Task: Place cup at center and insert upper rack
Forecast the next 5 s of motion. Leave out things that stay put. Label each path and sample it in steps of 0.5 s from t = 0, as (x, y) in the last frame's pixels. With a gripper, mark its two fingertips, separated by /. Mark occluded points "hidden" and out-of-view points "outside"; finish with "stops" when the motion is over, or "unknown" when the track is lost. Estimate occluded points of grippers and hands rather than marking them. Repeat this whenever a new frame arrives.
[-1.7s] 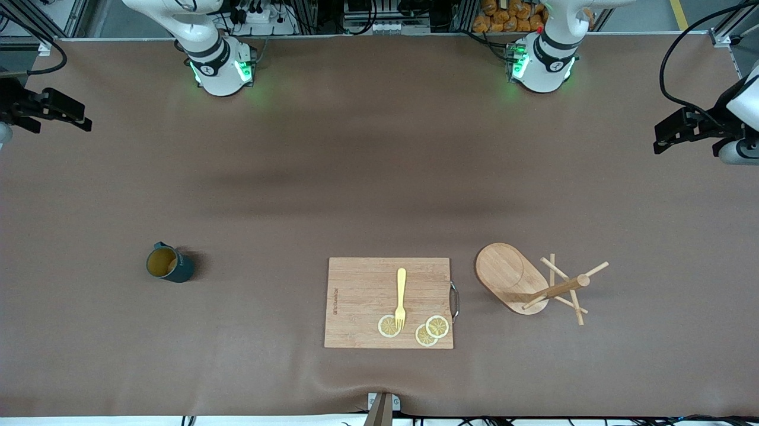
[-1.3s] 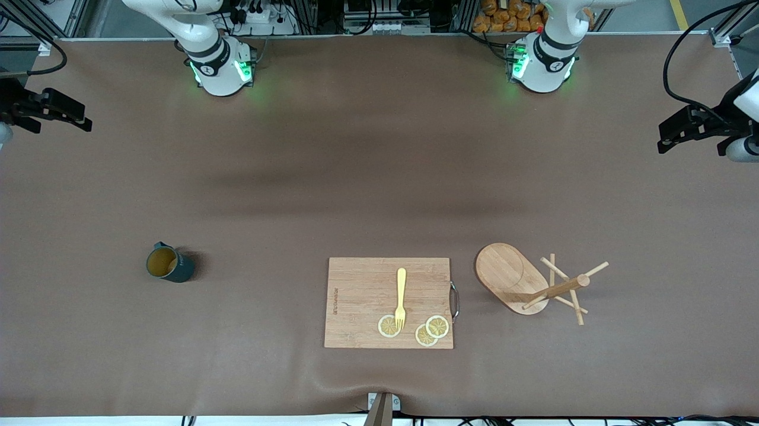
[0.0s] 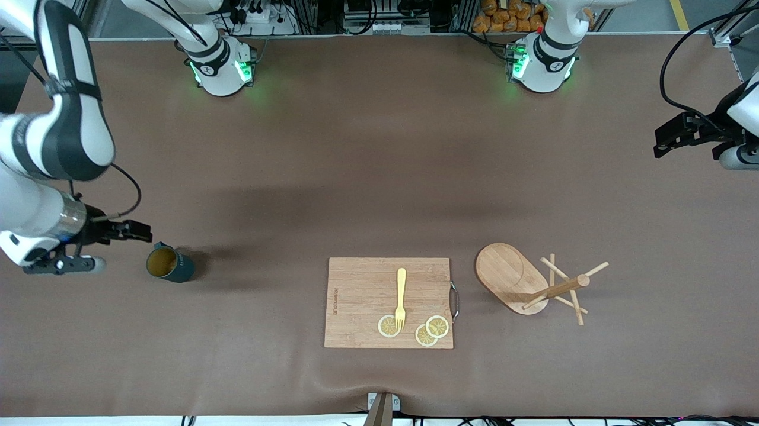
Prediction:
dark teal mug: (170, 263) (170, 263) (170, 263) (170, 263) (171, 264) (180, 266) (192, 267) (235, 254) hidden hidden hidden
robot's right gripper: (109, 240)/(147, 238) (138, 264)/(173, 262) (155, 261)/(187, 260) (163, 260)/(194, 259) (173, 260)/(188, 258) (175, 260)/(177, 260) (187, 263)/(189, 263) (236, 249)/(238, 249) (304, 219)/(306, 219) (344, 194)/(346, 193) (371, 187)/(373, 186)

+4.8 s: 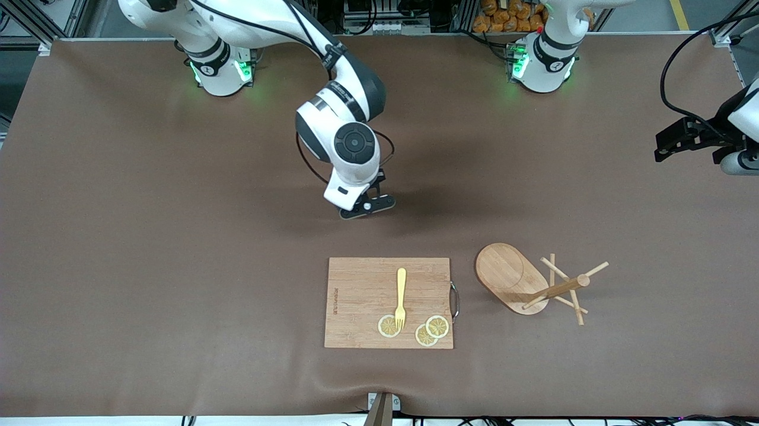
robot's left gripper: (656, 161)/(709, 162) (654, 161)/(708, 163) (653, 161)/(706, 163) (649, 160)/(703, 162) (629, 154)/(682, 156) (587, 149)/(640, 147) (534, 131)/(588, 129) (519, 114)/(573, 113) (440, 104)/(487, 98) (376, 131)/(410, 120) (364, 147)/(391, 137)
robot's right gripper: (357, 188)/(359, 188) (378, 184)/(380, 183) (383, 183)/(384, 183) (383, 183)/(384, 183) (383, 184)/(385, 184) (376, 184)/(395, 183) (374, 188)/(403, 185) (309, 194)/(349, 190) (158, 195)/(206, 193) (24, 185)/(78, 183) (25, 178)/(74, 180)

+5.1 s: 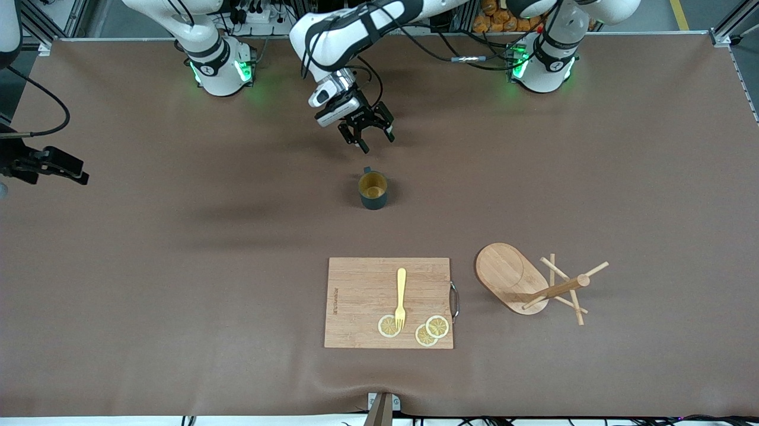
robot's left gripper: (367, 151)/(391, 141) (358, 155)/(381, 144) (352, 162)/(373, 153) (355, 173)/(375, 164) (357, 174)/(377, 164) (359, 174)/(379, 165) (361, 178)/(381, 168) (360, 180)/(380, 171) (363, 184)/(378, 177) (368, 184)/(373, 181) (365, 185)/(371, 182)
robot's right gripper: (38, 179)/(85, 180) (46, 174)/(89, 174) (37, 166)/(83, 167) (39, 161)/(85, 161) stops

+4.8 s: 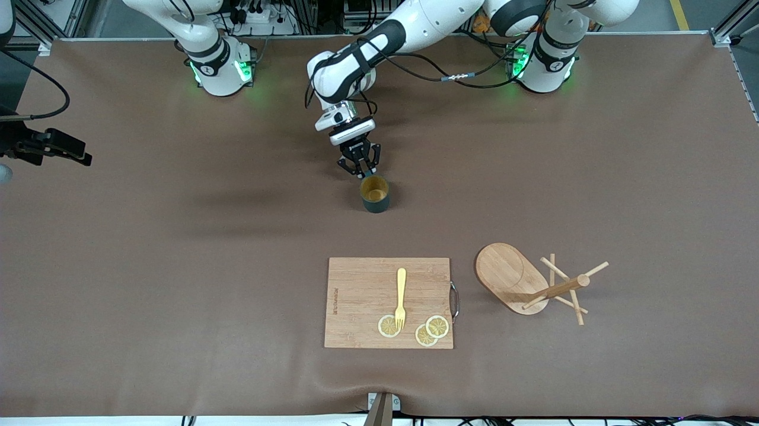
dark teal mug: (375, 193) (370, 193) (364, 188) (362, 184) (363, 178) (359, 181) (357, 185) (369, 196) (383, 208) (398, 218) (420, 228)
robot's left gripper: (367, 184)/(373, 182) (363, 184)/(369, 181) (354, 179)/(361, 176) (350, 175)/(356, 172) (351, 168)/(357, 165) (342, 169)/(347, 165) (341, 174)/(345, 169) (354, 186)/(357, 180) (360, 196)/(363, 189) (384, 209)/(386, 202) (410, 219)/(412, 211)

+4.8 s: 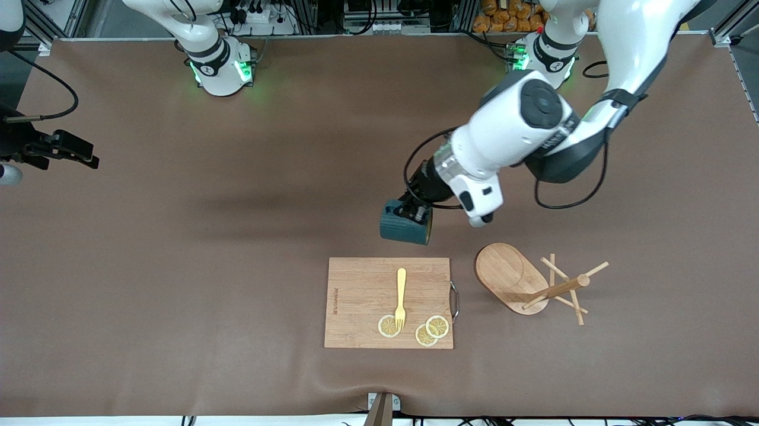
dark teal mug: (406, 224) (436, 233) (466, 239) (494, 239) (516, 242) (528, 244) (537, 246) (544, 249) (547, 251) (548, 254) (550, 258)
robot's left gripper: (395, 214)/(397, 206) (429, 225)/(430, 216) (466, 231)/(467, 222) (498, 231)/(499, 222) (525, 237)/(526, 228) (539, 240)/(539, 231) (549, 242)/(549, 234) (557, 245)/(556, 236) (564, 248)/(564, 240) stops

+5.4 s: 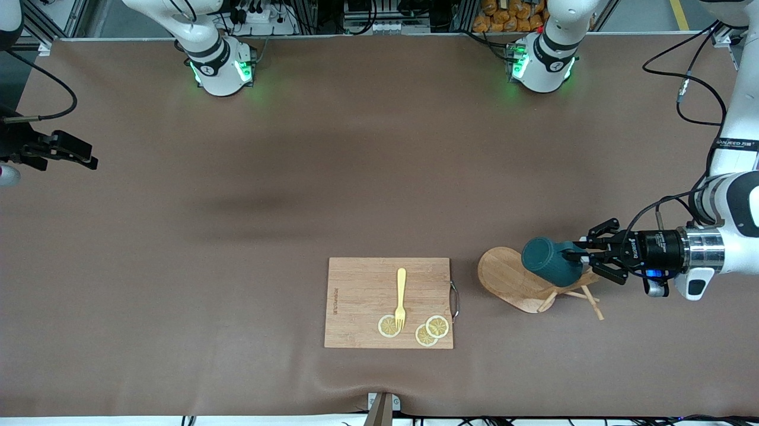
robot's left gripper: (566, 258)/(565, 249) (565, 259)/(564, 250) (574, 274)/(570, 239) (581, 276)/(575, 236) (596, 272)/(590, 229) (617, 263)/(607, 219) (637, 251)/(623, 205) (642, 244)/(627, 198) (639, 233)/(626, 188) stops

